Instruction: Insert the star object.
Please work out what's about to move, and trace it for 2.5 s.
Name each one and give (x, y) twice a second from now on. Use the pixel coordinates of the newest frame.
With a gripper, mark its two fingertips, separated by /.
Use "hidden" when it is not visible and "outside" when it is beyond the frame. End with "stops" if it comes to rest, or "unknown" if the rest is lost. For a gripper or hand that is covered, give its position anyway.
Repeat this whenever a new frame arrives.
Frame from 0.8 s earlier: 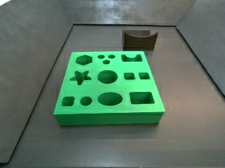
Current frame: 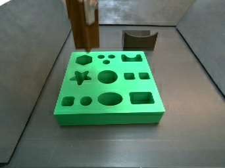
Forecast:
brown star peg: (84, 22) (83, 42) (80, 59) (74, 61) (79, 61) (80, 65)
robot gripper: (90, 24)/(78, 17) (87, 46)/(77, 38) (83, 64)/(75, 56) (76, 65)/(70, 56) (81, 66)/(75, 57) (83, 69)/(76, 60)

